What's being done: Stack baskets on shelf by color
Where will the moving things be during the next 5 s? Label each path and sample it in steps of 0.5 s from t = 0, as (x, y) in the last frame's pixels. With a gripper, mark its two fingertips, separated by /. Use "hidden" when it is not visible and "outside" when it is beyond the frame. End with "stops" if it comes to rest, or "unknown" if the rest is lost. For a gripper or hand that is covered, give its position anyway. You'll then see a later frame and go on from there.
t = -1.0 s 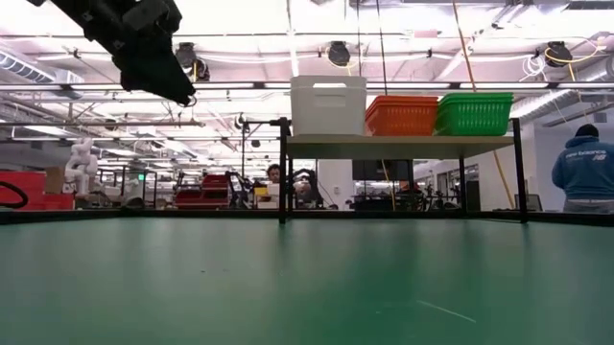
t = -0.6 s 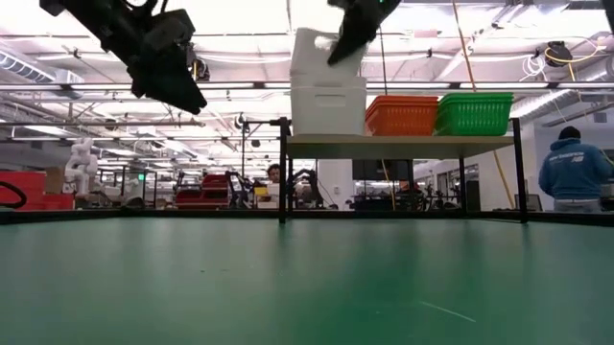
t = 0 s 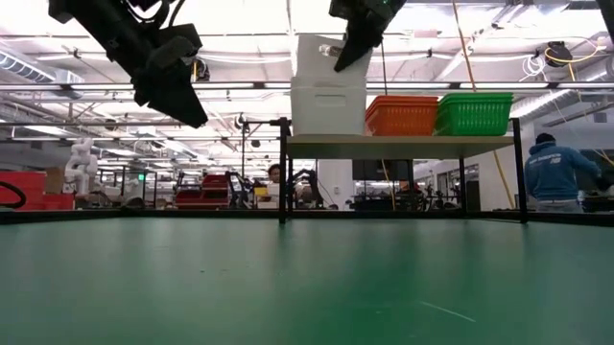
white plastic basket: (331, 65) (329, 76) (326, 87) (324, 96) stops
robot's left gripper: (201, 127)/(207, 123) (201, 127)/(207, 123) (200, 128)/(206, 123) (200, 106)/(206, 101) (219, 38)/(222, 29) (171, 17)/(171, 7) (150, 62)/(150, 61) (139, 88)/(139, 87) (140, 69)/(140, 69) (150, 91)/(150, 90) (153, 88)/(150, 87)
robot's right gripper: (337, 71)/(337, 71) (338, 71)/(338, 71) (328, 63)/(329, 68) outside outside outside (475, 47)/(475, 47) (498, 36)/(498, 36) (506, 7)/(506, 7) (489, 75)/(489, 75) (489, 66)/(489, 66)

